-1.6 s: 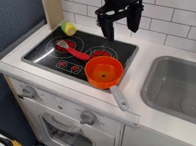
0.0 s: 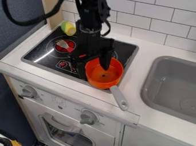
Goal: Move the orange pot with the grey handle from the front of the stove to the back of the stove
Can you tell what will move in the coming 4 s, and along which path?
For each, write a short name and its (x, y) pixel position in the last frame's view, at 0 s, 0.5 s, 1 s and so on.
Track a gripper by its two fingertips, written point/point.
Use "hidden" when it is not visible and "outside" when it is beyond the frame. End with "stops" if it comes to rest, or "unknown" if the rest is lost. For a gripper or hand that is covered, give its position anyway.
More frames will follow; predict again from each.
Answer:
orange pot with grey handle: (106, 77) (106, 77) (106, 78) (108, 70) (111, 57) (111, 34) (101, 29) (92, 34) (92, 37)
black robot gripper: (84, 80)/(106, 70) (85, 83)/(101, 75) (85, 86)/(96, 80) (88, 79)/(95, 73) (91, 65)/(98, 57) (92, 43)/(98, 35) (86, 38)/(91, 30) (78, 43)/(83, 35) (77, 47)/(83, 39)

